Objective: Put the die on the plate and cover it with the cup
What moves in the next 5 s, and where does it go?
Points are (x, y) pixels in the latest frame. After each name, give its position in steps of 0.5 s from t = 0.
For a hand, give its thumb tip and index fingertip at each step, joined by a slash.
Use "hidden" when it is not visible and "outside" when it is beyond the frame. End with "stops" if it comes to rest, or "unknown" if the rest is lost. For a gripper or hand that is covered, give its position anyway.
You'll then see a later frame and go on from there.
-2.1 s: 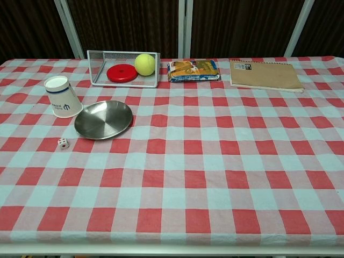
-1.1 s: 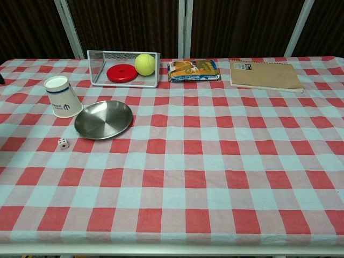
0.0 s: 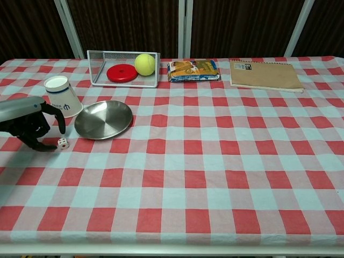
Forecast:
white die: (63, 144) (62, 143) (77, 123) (105, 119) (110, 119) (110, 119) (110, 119) (110, 119) (110, 119) hidden hidden
white paper cup: (63, 97) (63, 97) (63, 97) (63, 97) (63, 97) (63, 97) (63, 97) (64, 94) (86, 85) (110, 106) (102, 108)
black five-fingered robot hand: (56, 148)/(63, 132) (62, 146)/(65, 137) (80, 127)/(82, 118) (96, 120)/(107, 99) (43, 97)/(34, 87) (38, 96)/(34, 78) (56, 97)/(56, 78) (63, 92)/(61, 75) (82, 84)/(83, 64) (107, 106)/(110, 86) (100, 108)/(102, 87)

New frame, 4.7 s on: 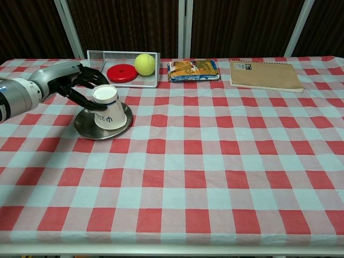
white paper cup: (109, 108) (97, 108) (96, 106) (101, 112) (101, 113) (98, 109) (92, 103) (89, 103) (93, 108) (94, 106) (90, 104)
round metal plate: (103, 120) (102, 120) (102, 120) (101, 119) (101, 120) (100, 118) (100, 117) stops
black five-fingered robot hand: (106, 108)/(109, 87) (95, 109)/(97, 88) (94, 106)/(96, 86) (98, 112)/(100, 91) (99, 114)/(101, 92) (96, 110)/(97, 89) (90, 103)/(90, 83) (89, 102)/(87, 83) (92, 108)/(91, 88) (93, 107)/(92, 86) (89, 104)/(89, 84)

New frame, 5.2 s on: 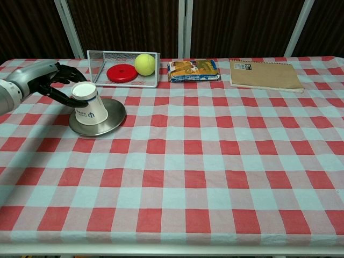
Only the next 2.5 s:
white paper cup: (89, 104) (97, 111) (92, 103) (64, 78) (66, 91) (66, 91)
black five-fingered robot hand: (88, 104)/(88, 84) (94, 112)/(96, 90) (91, 104)/(91, 83) (62, 79)/(59, 57) (61, 84)/(58, 69) outside

